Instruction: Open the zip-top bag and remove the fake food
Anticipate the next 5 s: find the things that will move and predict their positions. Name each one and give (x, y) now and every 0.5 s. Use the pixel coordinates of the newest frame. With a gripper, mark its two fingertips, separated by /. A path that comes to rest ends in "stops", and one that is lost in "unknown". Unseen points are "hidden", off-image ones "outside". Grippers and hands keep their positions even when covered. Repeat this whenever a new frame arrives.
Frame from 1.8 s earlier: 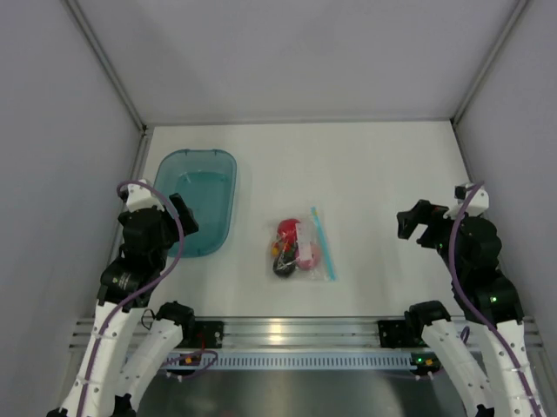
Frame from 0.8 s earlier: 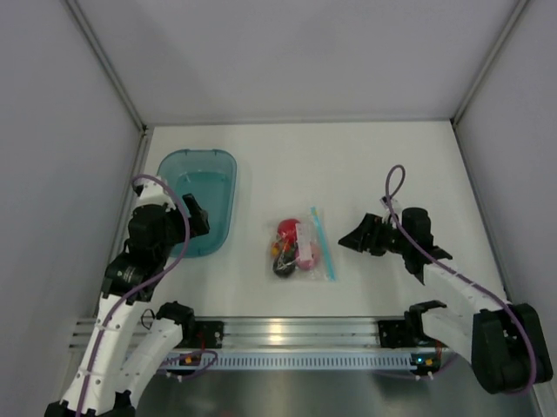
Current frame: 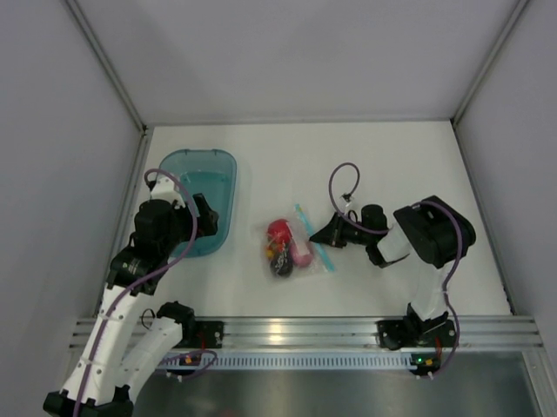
clear zip-top bag with blue seal: (296, 243) (294, 232) (306, 232) (318, 235) (329, 246) (328, 251) (323, 253) (321, 256) stops
purple fake onion: (301, 253) (299, 243) (310, 244) (323, 247) (334, 258) (335, 261) (334, 262) (334, 266) stops
fake cherry tomato sprig with green leaves: (274, 248) (275, 239) (291, 240) (308, 242) (321, 244) (319, 246) (316, 247) (315, 251) stops
red fake tomato: (279, 231) (277, 223) (286, 224) (297, 227) (305, 235) (299, 244) (293, 249) (291, 253) stops
dark fake avocado: (281, 263) (278, 255) (299, 259) (320, 263) (333, 270) (329, 273) (324, 270) (319, 273) stops
robot's left gripper: (185, 219)/(216, 214) (191, 219)/(221, 217) (220, 208)/(244, 208) (280, 198)/(293, 216) (298, 206)/(305, 236) (305, 222)/(306, 233) (302, 231)/(302, 232) (304, 236)/(304, 236) stops
robot's right gripper: (309, 238)/(310, 238) (310, 225)/(310, 225) (311, 210)/(311, 210) (323, 223)/(323, 223) (332, 236)/(332, 236) (333, 240)/(333, 239) (334, 240)/(334, 240) (327, 246)/(329, 238) (296, 235)/(299, 216) (292, 232)/(294, 219) (298, 229)/(298, 228)

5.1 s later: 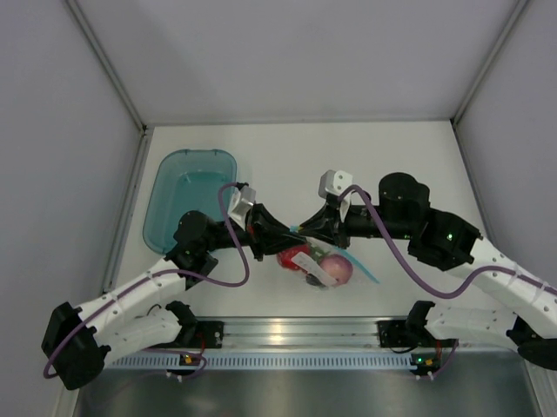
clear zip-top bag with blue seal: (323, 260) (316, 253) (308, 240) (300, 233) (298, 230) (301, 230) (304, 240) (305, 244) (307, 247) (307, 247) (312, 245)
purple fake onion: (336, 269) (327, 262) (319, 251) (311, 243) (307, 235) (311, 232) (319, 245) (323, 251) (325, 254) (325, 254) (330, 254)
fake cherry tomato sprig with green leaves: (317, 254) (311, 248) (296, 245) (285, 243) (285, 239) (292, 235) (300, 241) (304, 244) (306, 247) (306, 246) (311, 245)
red fake tomato: (293, 255) (288, 247) (281, 236) (275, 230) (274, 230) (279, 233) (283, 241) (285, 244) (286, 247) stops
dark fake avocado: (317, 276) (306, 268) (300, 263) (296, 260) (292, 251) (294, 244) (301, 257) (303, 262) (306, 266) (306, 265) (310, 264)
robot's left gripper: (306, 239)/(306, 239) (305, 230)/(305, 230) (298, 214)/(298, 214) (277, 197)/(277, 197) (279, 202)/(279, 202) (294, 216)/(294, 216) (299, 222)/(299, 222) (301, 224)/(301, 224) stops
robot's right gripper: (299, 230)/(299, 228) (307, 231)/(307, 230) (327, 231)/(327, 230) (341, 243)/(341, 242) (340, 247)/(342, 244) (337, 229)/(344, 222) (327, 236)/(337, 223) (329, 235)/(339, 224) (329, 237)/(339, 226) (332, 234)/(342, 223) (326, 232)/(333, 225)

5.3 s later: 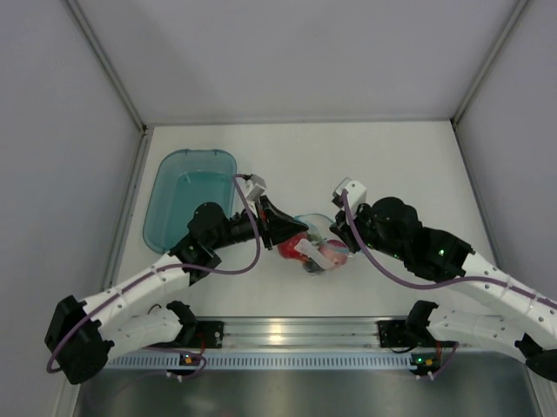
clear zip-top bag with blue seal: (315, 244) (341, 238) (334, 230) (322, 225) (307, 226) (308, 223) (314, 232) (313, 235) (317, 234) (324, 234) (324, 234)
purple fake onion: (332, 254) (351, 249) (343, 242) (327, 236) (300, 231) (306, 230) (315, 242) (309, 242) (310, 242) hidden hidden
fake cherry tomato sprig with green leaves: (314, 244) (342, 240) hidden hidden hidden hidden (326, 246) (319, 248) (319, 248) hidden hidden
red fake tomato: (292, 246) (325, 231) (325, 226) (318, 217) (297, 212) (300, 213) (302, 225) (303, 227) (304, 224) (312, 225) (317, 218)
dark fake avocado: (313, 263) hidden hidden hidden (317, 241) (324, 236) (331, 244) (329, 248) (331, 247) stops
robot's left gripper: (307, 225)/(307, 225) (316, 209)/(328, 221) (298, 224)/(320, 227) (304, 232)/(308, 232) (280, 229)/(280, 229) (275, 232)/(282, 231) (286, 224)/(293, 225) (307, 224)/(312, 224) (304, 237)/(321, 238) (300, 243)/(328, 247) (302, 244)/(329, 245)
robot's right gripper: (330, 226)/(330, 226) (343, 225)/(343, 224) (339, 210)/(339, 210) (334, 207)/(334, 207) (340, 213)/(340, 213) (322, 203)/(322, 203) (318, 210)/(319, 210) (316, 213)/(316, 213) (320, 215)/(320, 215) (330, 221)/(330, 221) (328, 228)/(328, 228)

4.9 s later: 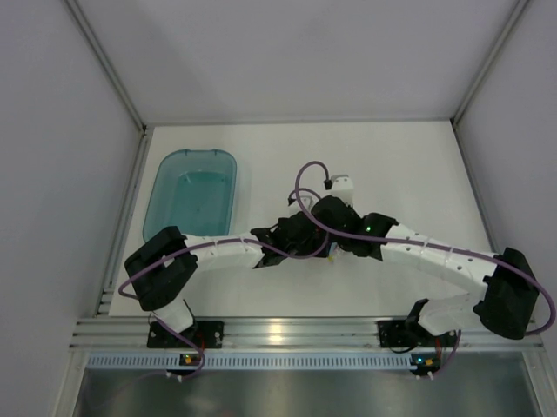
clear zip-top bag with blue seal: (324, 234) (317, 238) (305, 244) (312, 248) (317, 248) (322, 245) (323, 238) (322, 235) (321, 236) (318, 238) (306, 235)
purple fake onion: hidden hidden (290, 255) (301, 258) hidden (312, 251) (301, 240) (279, 226) hidden (202, 219) (198, 226)
fake cherry tomato sprig with green leaves: hidden hidden hidden hidden hidden hidden (327, 241) (326, 240) (325, 241) (322, 244) (312, 242)
red fake tomato: hidden hidden hidden (309, 233) (313, 232) (314, 231) (312, 228) (312, 227) (312, 228) (309, 230) (298, 227)
dark fake avocado: (338, 246) (327, 252) (314, 262) (324, 261) (333, 259) (337, 257) (338, 249) (339, 248) (339, 249) (338, 252) (323, 252)
robot's left gripper: (301, 245)/(329, 247) (301, 244)/(327, 244) (271, 239)/(300, 241) (281, 254)/(310, 261) (297, 260)/(317, 265) (297, 246)/(318, 250) (298, 243)/(317, 251) (244, 218)/(266, 216) (193, 216)/(212, 206) (189, 222)/(215, 208) (235, 206)/(257, 201)
robot's right gripper: (328, 226)/(329, 226) (326, 232)/(326, 232) (299, 237)/(299, 237) (311, 251)/(311, 251) (319, 252)/(319, 252) (319, 240)/(319, 240) (328, 222)/(328, 222) (332, 225)/(332, 225) (328, 222)/(328, 222) (325, 224)/(325, 224) (318, 218)/(319, 218)

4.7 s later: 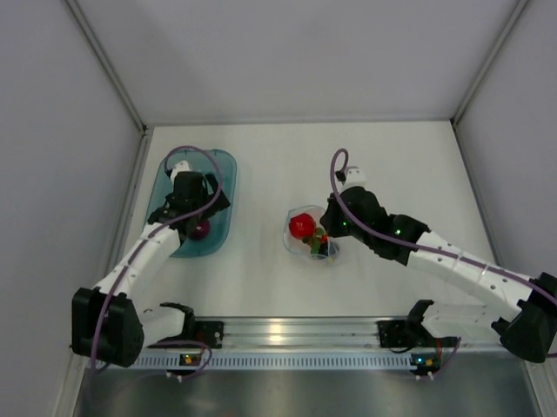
clear zip-top bag with blue seal: (311, 234) (303, 236) (299, 237) (308, 237) (318, 237) (319, 239) (317, 240) (316, 239) (314, 234) (319, 233) (318, 232)
fake cherry tomato sprig with green leaves: (316, 241) (308, 243) (303, 244) (308, 244) (318, 241) (320, 238) (321, 241) (319, 241) stops
red fake tomato: (302, 226) (295, 228) (292, 229) (299, 227) (309, 227) (311, 228) (315, 226) (313, 224) (305, 221) stops
dark fake avocado: (327, 250) (320, 255) (314, 258) (319, 256) (330, 252) (329, 255) (328, 258) (325, 258) (319, 254) (329, 250) (325, 251)
robot's left gripper: (200, 213)/(226, 200) (261, 206)/(272, 206) (303, 227)/(303, 227) (309, 240)/(309, 240) (313, 245)/(318, 247) (308, 240)/(321, 242) (305, 238)/(323, 240) (318, 240)/(318, 240) (317, 232)/(317, 232) (316, 229)/(317, 229) (313, 222)/(313, 222)
robot's right gripper: (321, 219)/(322, 219) (312, 217)/(312, 217) (305, 222)/(305, 222) (313, 219)/(313, 219) (324, 225)/(324, 225) (324, 230)/(324, 230) (322, 233)/(322, 233) (324, 234)/(324, 234) (326, 223)/(327, 223) (321, 217)/(321, 217) (320, 217)/(320, 217)

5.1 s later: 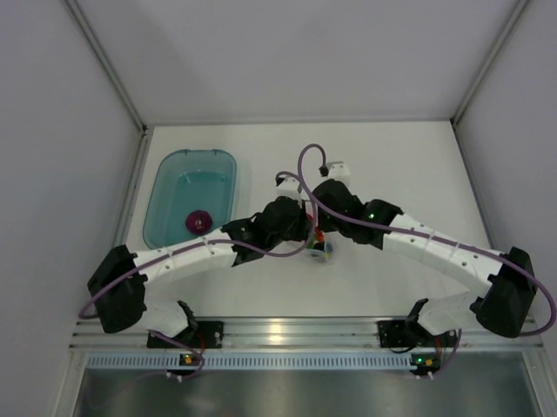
clear zip-top bag with blue seal: (316, 231) (315, 229) (314, 229) (313, 229) (312, 232) (308, 235) (300, 238) (302, 239) (311, 239) (317, 238) (323, 237)
fake cherry tomato sprig with green leaves: (316, 237) (306, 226) (251, 212) (207, 199) (213, 194) hidden (211, 193) stops
red fake tomato: (306, 223) (310, 222) (310, 223) (311, 225) (309, 228) (304, 232) (294, 235) (293, 234) (301, 234) (312, 233) hidden
dark fake avocado: (322, 251) (326, 253) (327, 253) (327, 254) (327, 255) (325, 256) (313, 259) (314, 259) (320, 258) stops
robot's left gripper: (310, 224)/(310, 224) (301, 210)/(301, 210) (245, 194)/(245, 194) (195, 194)/(196, 193) (190, 195)/(215, 181) (250, 190)/(276, 186) (299, 218)/(302, 218) (294, 236)/(294, 236) (297, 233)/(306, 234) (302, 225)/(320, 227) (306, 227)/(330, 231)
robot's right gripper: (321, 217)/(321, 217) (320, 219)/(320, 219) (325, 219)/(325, 219) (322, 221)/(322, 221) (319, 224)/(319, 224) (311, 223)/(312, 223) (299, 226)/(300, 226) (302, 226)/(302, 226) (316, 228)/(316, 228) (322, 232)/(322, 232) (334, 237)/(335, 237)

